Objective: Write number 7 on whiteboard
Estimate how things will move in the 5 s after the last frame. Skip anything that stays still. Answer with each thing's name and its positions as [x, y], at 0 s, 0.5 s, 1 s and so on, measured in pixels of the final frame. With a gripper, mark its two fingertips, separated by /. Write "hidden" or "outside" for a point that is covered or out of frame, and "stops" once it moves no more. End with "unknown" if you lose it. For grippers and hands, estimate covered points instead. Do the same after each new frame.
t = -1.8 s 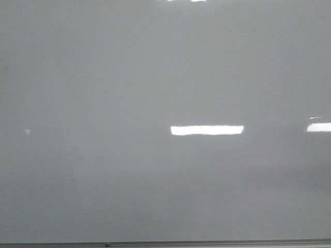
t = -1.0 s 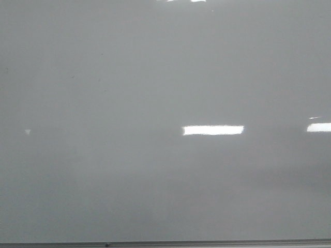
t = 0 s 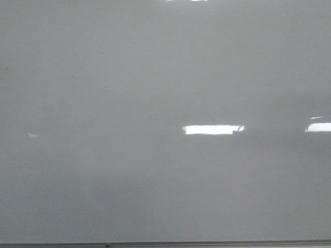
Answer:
whiteboard marker with red attachment: hidden hidden hidden hidden hidden hidden hidden hidden [109, 77] [141, 60] [139, 60]
left gripper: outside outside outside outside outside outside outside outside [93, 140]/[105, 122] [123, 140]/[138, 117] [123, 137]/[138, 114]
right gripper: outside outside outside outside outside outside outside outside outside [215, 35]/[180, 19] [175, 44]/[152, 24]

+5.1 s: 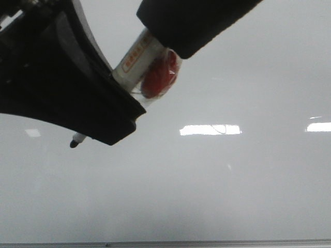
whiteboard marker with red attachment: [139, 60] [133, 51] [126, 42] [127, 34] [128, 38] [141, 46] [170, 48] [169, 67] [145, 95] [113, 45] [63, 14]
left gripper: [123, 136]/[138, 114] outside outside outside outside outside outside outside outside outside [11, 54]/[24, 32]
right gripper: [172, 47]/[150, 25] [167, 38]/[148, 20] [162, 30]/[146, 14] [154, 24]/[143, 13] [139, 31]/[132, 23] [151, 39]/[144, 32] [183, 41]/[176, 32] [181, 58]/[174, 50] [155, 88]/[147, 79] [138, 30]/[126, 27] outside

